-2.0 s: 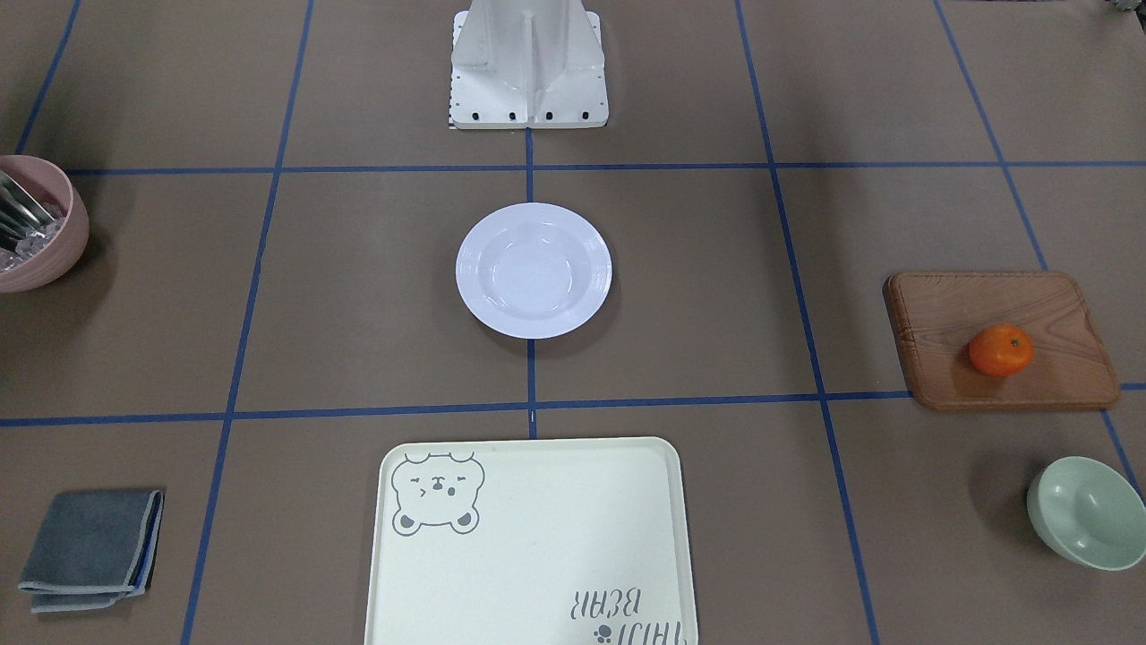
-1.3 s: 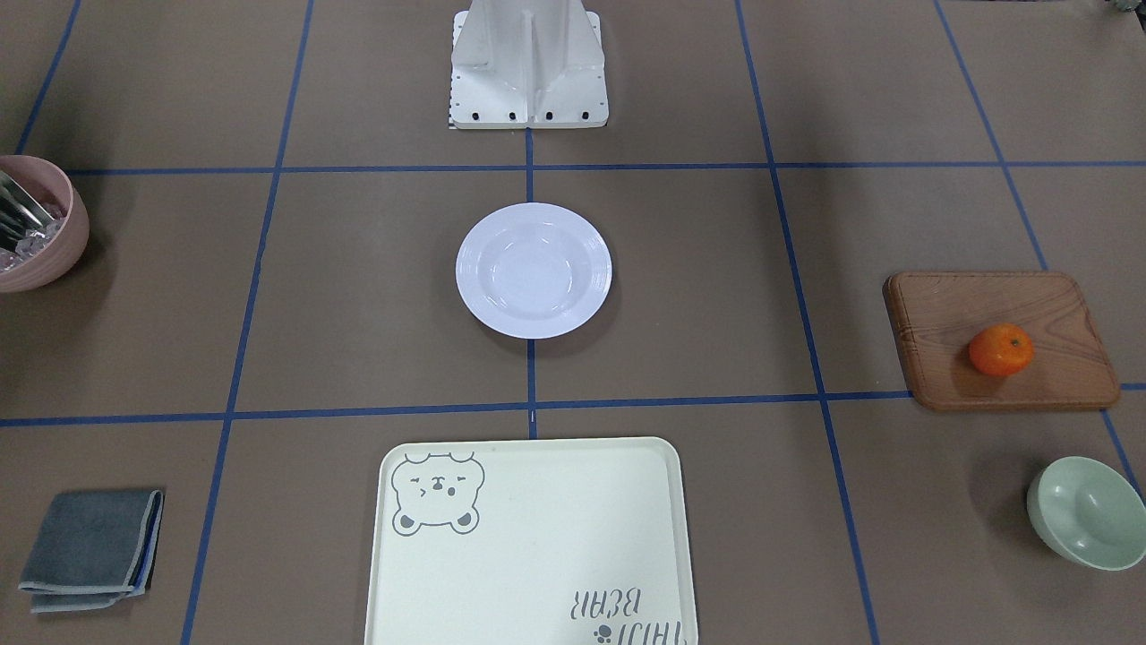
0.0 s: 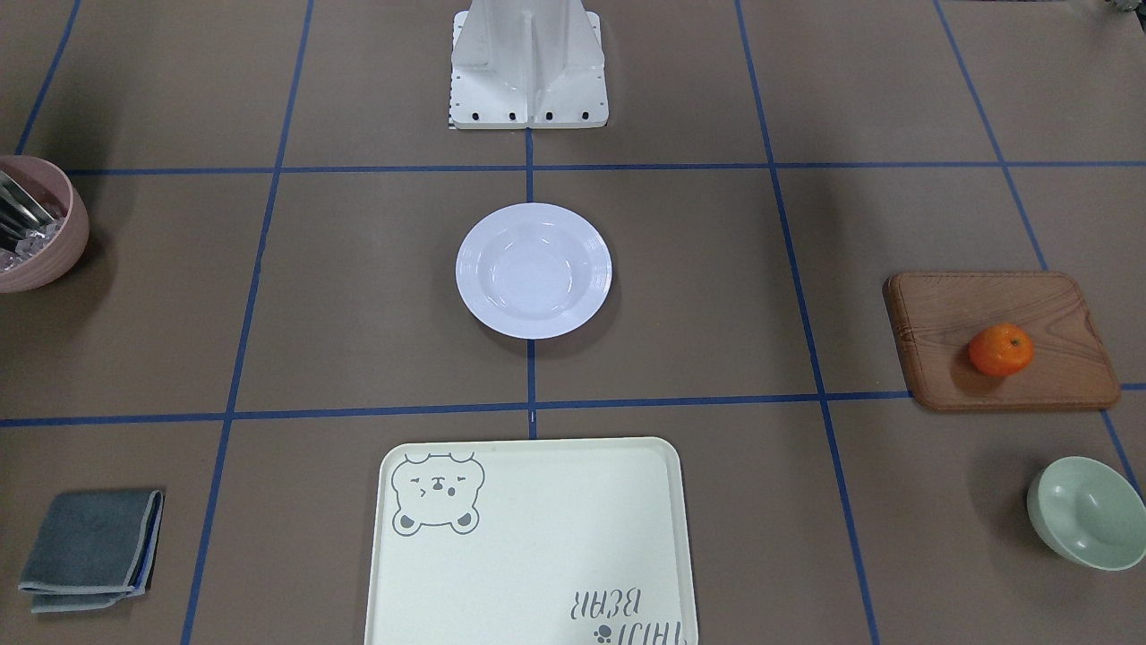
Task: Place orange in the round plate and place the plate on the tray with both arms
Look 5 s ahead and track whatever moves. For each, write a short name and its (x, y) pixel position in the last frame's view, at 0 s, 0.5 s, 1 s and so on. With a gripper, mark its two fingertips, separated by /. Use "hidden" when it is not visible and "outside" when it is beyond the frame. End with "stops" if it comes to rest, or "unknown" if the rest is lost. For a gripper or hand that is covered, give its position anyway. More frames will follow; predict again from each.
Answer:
orange: (1001, 349) (1001, 349) (1001, 349) (1001, 349) (1001, 349) (999, 349) (988, 344) (977, 339) (816, 324) (668, 299) (564, 277)
robot's left gripper: outside outside outside/(1084, 314) (1094, 342)/(1030, 330) (1053, 351)/(991, 340) (1035, 356)/(977, 346) (1019, 355)/(971, 345) (1012, 351)/(961, 339) (834, 329)/(782, 323) (643, 288)/(591, 289) (564, 283)/(516, 285)
robot's right gripper: outside outside (91, 285)/(11, 283) (121, 291)/(42, 286) (125, 294)/(46, 290) (125, 296)/(47, 291) (126, 296)/(48, 292) (135, 296)/(57, 293) (202, 292)/(124, 297) (322, 267)/(249, 286) (377, 256)/(308, 276)

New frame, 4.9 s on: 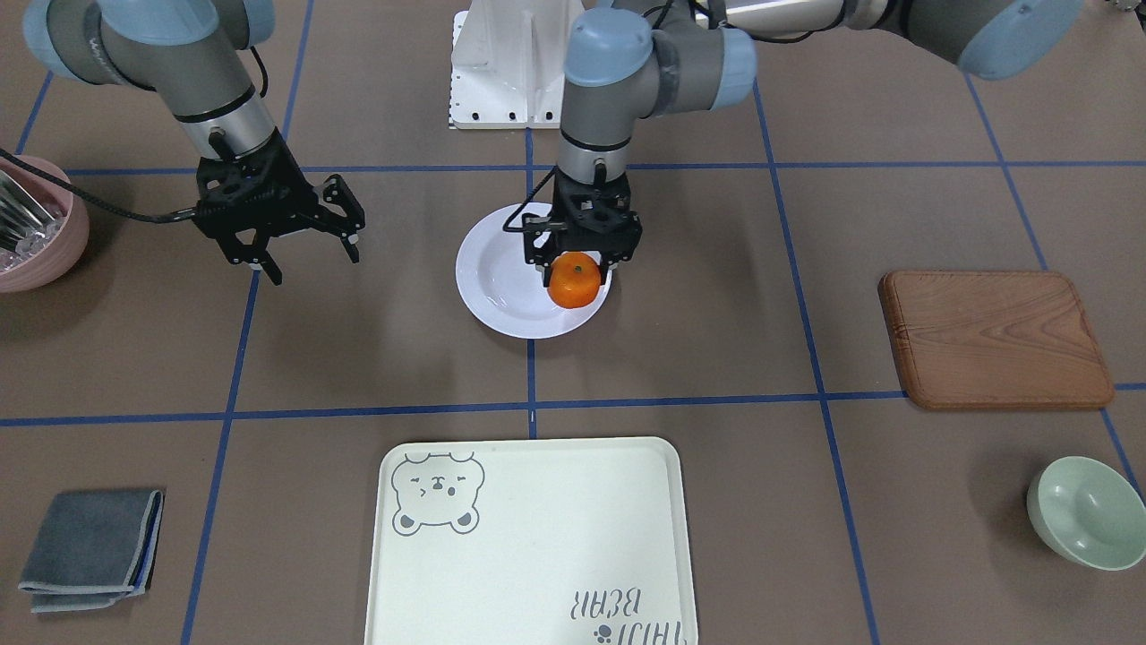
orange: (573, 279) (540, 270) (535, 269) (535, 269) (535, 269) (535, 269) (535, 269) (536, 269) (539, 271) stops
robot's left gripper: (576, 286)/(528, 288) (558, 275)/(511, 277) (567, 266)/(503, 265) (744, 305)/(669, 292) (1086, 341)/(993, 315) outside outside outside stops
robot's right gripper: (368, 258)/(298, 279) (386, 253)/(318, 274) (384, 255)/(316, 275) (381, 258)/(313, 277) (411, 245)/(346, 255) (452, 229)/(395, 228) (474, 216)/(426, 209) (497, 203)/(458, 196) (508, 219)/(475, 214) (510, 239)/(487, 235) (513, 246)/(490, 241)

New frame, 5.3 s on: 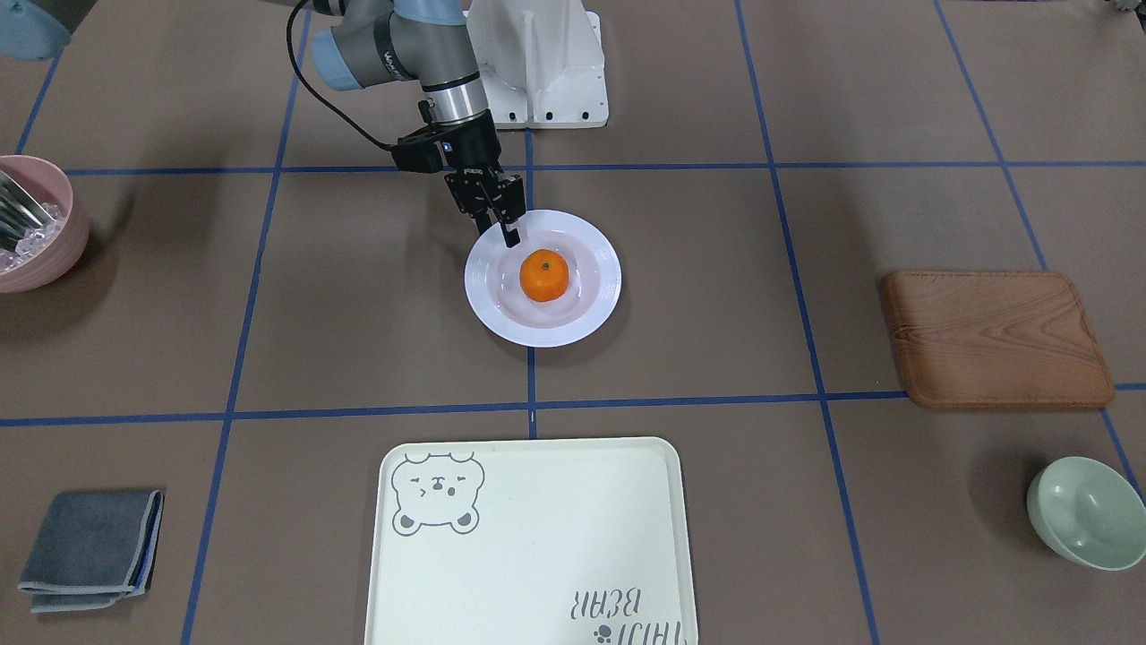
orange: (544, 276) (548, 277) (551, 279) (557, 280) (565, 286) (574, 304) (562, 332) (546, 362) (535, 408) (535, 494) (535, 580)
white round plate: (543, 278) (546, 279) (550, 280) (554, 282) (558, 283) (557, 281) (544, 306) (528, 334) (519, 379) (524, 464) (528, 548)
robot's right gripper: (512, 249)/(490, 244) (512, 250)/(493, 246) (507, 253)/(497, 251) (511, 249)/(502, 248) (514, 244)/(509, 244) (516, 241)/(514, 241) (517, 236)/(516, 236) (506, 249)/(504, 249) (464, 325)/(463, 324) (480, 430)/(480, 429) (495, 483)/(495, 481)

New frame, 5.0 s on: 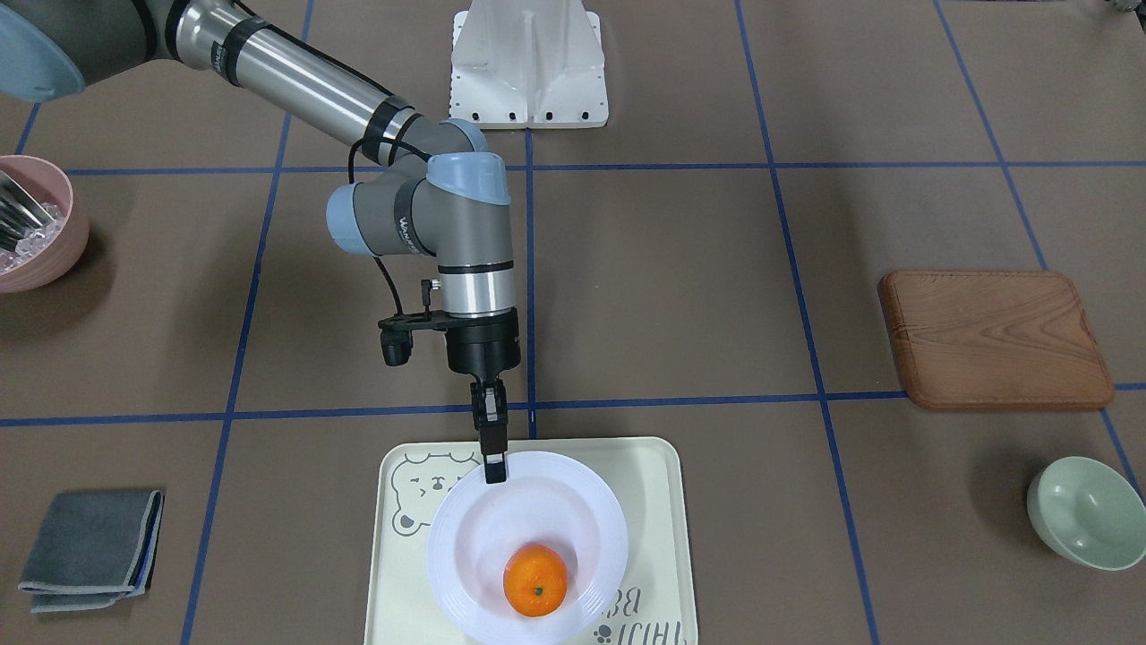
robot's right gripper: (495, 483)/(495, 481) (498, 498)/(498, 496) (514, 481)/(508, 469) (517, 412)/(490, 391) (473, 402)/(424, 375) (264, 380)/(194, 370) outside outside outside outside outside

